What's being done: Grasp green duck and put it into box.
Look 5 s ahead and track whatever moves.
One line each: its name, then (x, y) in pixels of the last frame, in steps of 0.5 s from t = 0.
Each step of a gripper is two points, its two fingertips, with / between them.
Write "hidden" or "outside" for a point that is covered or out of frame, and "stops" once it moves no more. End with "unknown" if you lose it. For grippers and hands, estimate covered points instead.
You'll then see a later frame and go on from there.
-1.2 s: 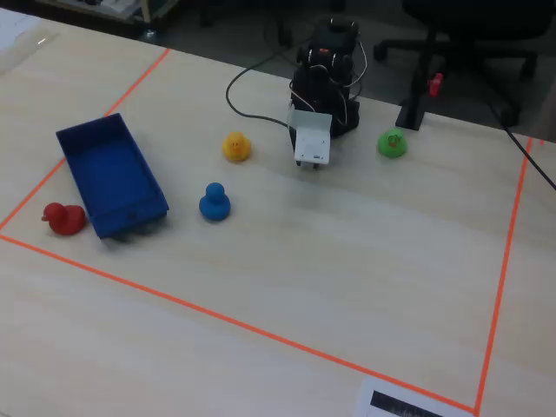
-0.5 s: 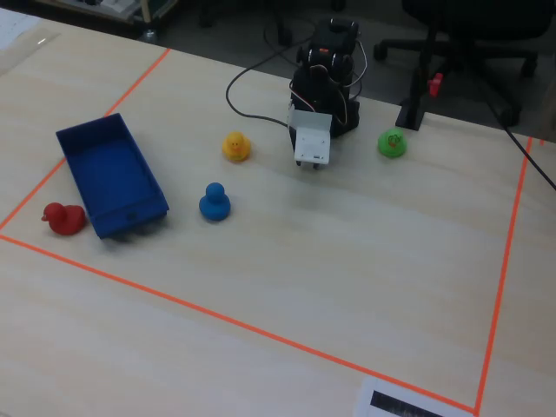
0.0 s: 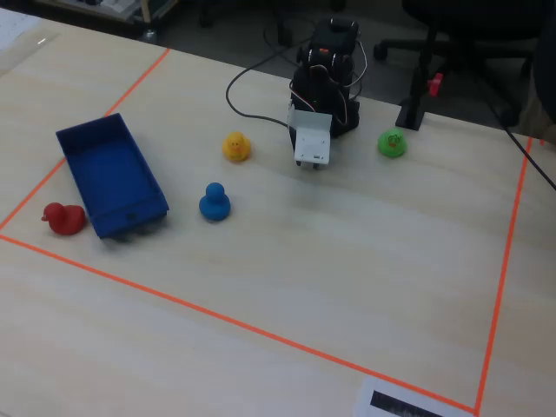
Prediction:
gripper: (301, 168)/(309, 169) (301, 168)/(309, 169) (301, 168)/(309, 169) (303, 167)/(304, 167) (331, 129)/(331, 129) (362, 123)/(376, 115) (385, 134)/(406, 120) (389, 158)/(412, 144) (381, 154)/(406, 142) (378, 152)/(399, 142) (378, 151)/(392, 145)

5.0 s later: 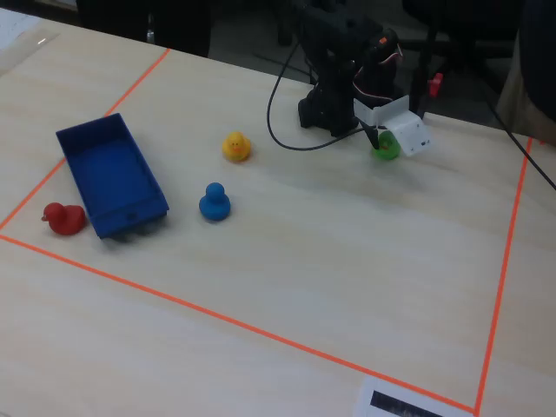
green rubber duck: (387, 146) (376, 149) (341, 133) (181, 102) (117, 117) (103, 154) (108, 172) (107, 179) stops
gripper: (378, 151)/(392, 145) (373, 151)/(378, 149) (329, 137)/(337, 137) (167, 99)/(172, 102) (109, 114)/(111, 118) (96, 148)/(98, 153) (98, 165)/(100, 169) (102, 156)/(107, 168) (129, 115)/(129, 116) (295, 131)/(295, 131) (301, 162)/(301, 162)

